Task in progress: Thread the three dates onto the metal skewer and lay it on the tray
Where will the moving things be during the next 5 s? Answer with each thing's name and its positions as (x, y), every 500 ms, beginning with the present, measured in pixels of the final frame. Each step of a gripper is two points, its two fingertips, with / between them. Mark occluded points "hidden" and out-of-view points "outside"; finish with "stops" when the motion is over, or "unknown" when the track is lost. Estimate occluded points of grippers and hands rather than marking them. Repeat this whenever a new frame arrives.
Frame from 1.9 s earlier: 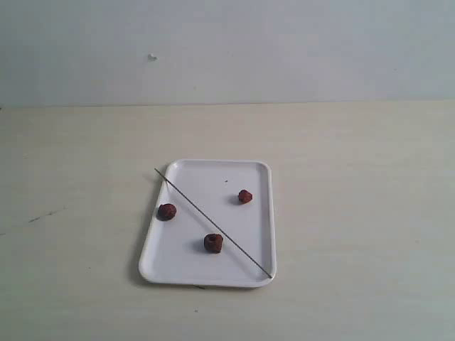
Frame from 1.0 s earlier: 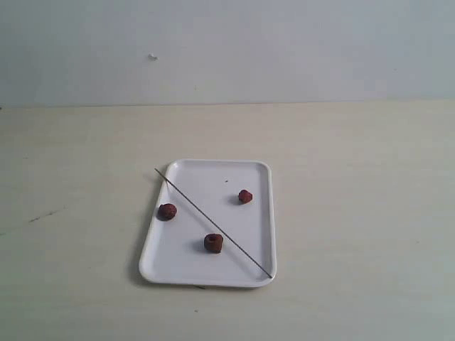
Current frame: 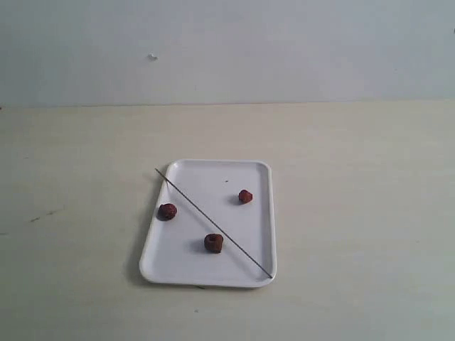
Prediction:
metal skewer: (213, 223) (213, 223) (213, 223) (213, 223) (213, 223) (213, 223) (213, 223) (206, 227) (208, 220) (199, 94) (262, 94)
robot's right gripper: outside (336, 118)/(342, 118) (279, 208)/(290, 202) (243, 221)/(258, 203) (244, 251)/(259, 230) (241, 267)/(256, 246) (239, 274)/(254, 254) (243, 266)/(247, 261) (241, 258)/(242, 257) (253, 138)/(254, 137) (305, 139)/(305, 139)

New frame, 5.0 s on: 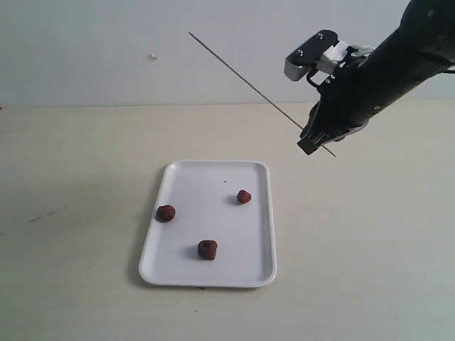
metal skewer: (262, 94) (261, 87) (272, 92) (297, 89) (298, 85) (297, 84) (294, 83) stops
robot's left gripper: outside outside outside (112, 173)/(113, 173) (154, 186)/(182, 187) (153, 219)/(183, 217) (158, 214)/(187, 210) (159, 213)/(188, 208) (154, 211)/(183, 207) (154, 218)/(183, 214) (157, 217)/(186, 212)
robot's right gripper: (305, 139)/(305, 139) (303, 135)/(304, 134) (308, 136)/(309, 135) (338, 135)/(339, 135) (331, 133)/(332, 133) (329, 133)/(330, 132) (324, 131)/(325, 131) stops

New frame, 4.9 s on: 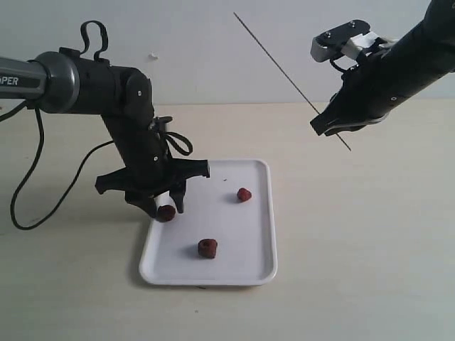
metal skewer: (292, 82) (292, 82) (291, 81) (291, 80) (290, 80) (290, 80) (286, 91) (256, 122) (237, 143) (236, 151) (234, 156)
round red date: (166, 213) (170, 214) (173, 214) (176, 215) (178, 214) (178, 211) (168, 162) (157, 113) (156, 97) (158, 88) (159, 81)
robot's left gripper: (156, 217)/(185, 213) (161, 218)/(190, 213) (163, 217)/(192, 212) (169, 223)/(197, 217) (173, 223)/(193, 218) (175, 220)/(193, 217) (165, 167)/(182, 162) (150, 111)/(166, 104) (150, 100)/(166, 93) (152, 92)/(167, 85) (154, 88)/(169, 80)
robot's right gripper: (324, 131)/(325, 131) (324, 131)/(325, 131) (322, 131)/(323, 130) (321, 130)/(322, 130) (321, 130)/(322, 130) (321, 130)/(322, 130) (314, 134)/(316, 134) (283, 180)/(283, 180) (273, 203)/(273, 203) (271, 204)/(271, 203) (267, 203)/(267, 203)

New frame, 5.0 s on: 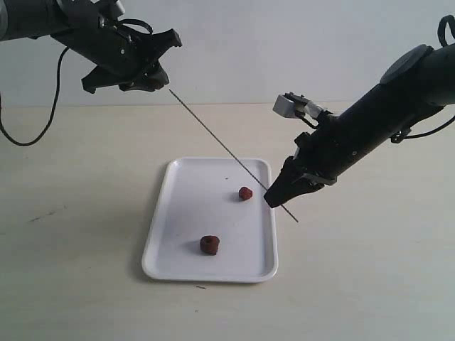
metal skewer: (234, 156) (231, 153) (232, 152) (232, 151) (232, 152) (232, 153) (232, 150) (228, 141) (230, 134) (230, 130) (230, 130)
round red date: (159, 81) (164, 82) (166, 81) (167, 81) (167, 81) (168, 83) (169, 86) (181, 87) (200, 95) (209, 103) (209, 103)
robot's left gripper: (154, 88)/(169, 80) (159, 88)/(174, 80) (161, 88)/(176, 79) (163, 88)/(178, 79) (163, 88)/(178, 79) (163, 89)/(178, 80) (164, 93)/(179, 85) (175, 94)/(190, 85) (202, 101)/(218, 93) (205, 108)/(221, 102) (204, 109)/(221, 102)
robot's right gripper: (267, 203)/(267, 203) (264, 201)/(265, 201) (265, 200)/(266, 200) (265, 199)/(266, 199) (264, 201)/(265, 201) (264, 199)/(265, 199) (266, 197)/(266, 197) (259, 190)/(260, 189) (257, 183)/(257, 183) (256, 179)/(257, 179) (256, 178)/(257, 178)

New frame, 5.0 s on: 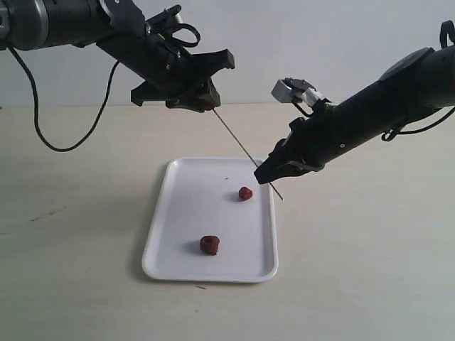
metal skewer: (230, 130) (240, 114) (257, 96) (293, 72) (297, 74) (294, 78) (291, 83) (289, 85) (288, 85) (288, 88) (284, 109)
white tray: (212, 220) (212, 220) (212, 220) (212, 220) (212, 220) (212, 220) (212, 220) (212, 220) (217, 221) (222, 221) (222, 221)
round red date: (209, 103) (224, 90) (244, 72) (280, 45) (285, 51) (281, 55) (277, 60) (274, 62) (274, 63) (273, 66) (265, 90)
large dark red date: (210, 245) (210, 245) (210, 245) (210, 245) (210, 245) (210, 245) (210, 245) (210, 245) (210, 246) (203, 229) (179, 180)
robot's left gripper: (204, 109)/(221, 102) (198, 113)/(228, 103) (194, 131)/(225, 128) (199, 193)/(231, 203) (200, 225)/(233, 243) (193, 234)/(229, 248) (197, 243)/(234, 253) (190, 248)/(226, 255) (198, 248)/(230, 256) (208, 250)/(222, 253) (172, 176)/(185, 176)
robot's right gripper: (256, 178)/(257, 178) (258, 170)/(258, 170) (266, 140)/(267, 140) (316, 123)/(317, 123) (313, 128)/(314, 128) (311, 131)/(312, 131) (308, 135)/(309, 135) (307, 138)/(308, 138) (307, 138)/(308, 138) (307, 138)/(308, 138) (308, 168)/(308, 168)

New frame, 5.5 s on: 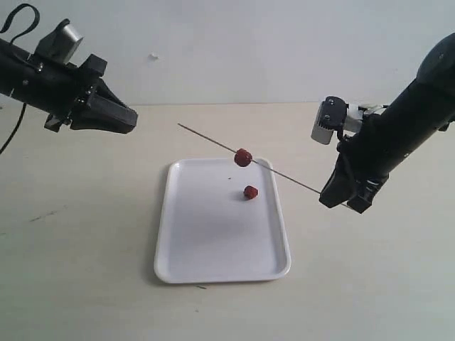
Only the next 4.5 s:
metal skewer: (270, 169) (250, 175) (247, 172) (246, 170) (245, 167) (245, 166) (245, 166) (241, 165) (237, 164) (234, 163)
round red date: (243, 158) (225, 166) (223, 163) (223, 161) (223, 158) (223, 157) (223, 157) (219, 157) (216, 157) (213, 157)
large dark red date: (131, 118) (139, 118) (140, 117) (141, 115) (141, 114) (141, 114) (141, 114) (146, 116) (150, 119) (154, 121)
robot's left gripper: (132, 129)/(138, 123) (142, 130)/(147, 124) (143, 128)/(147, 122) (143, 127)/(148, 121) (144, 126)/(148, 120) (144, 125)/(149, 119) (144, 125)/(149, 119) (143, 125)/(150, 117) (144, 125)/(150, 116) (160, 134)/(168, 126)
robot's right gripper: (321, 204)/(321, 203) (311, 213)/(310, 212) (308, 212)/(308, 211) (307, 209)/(307, 209) (306, 208)/(306, 207) (305, 207)/(305, 206) (305, 207)/(305, 206) (305, 209)/(305, 208) (296, 205)/(296, 205) (292, 200)/(292, 200)

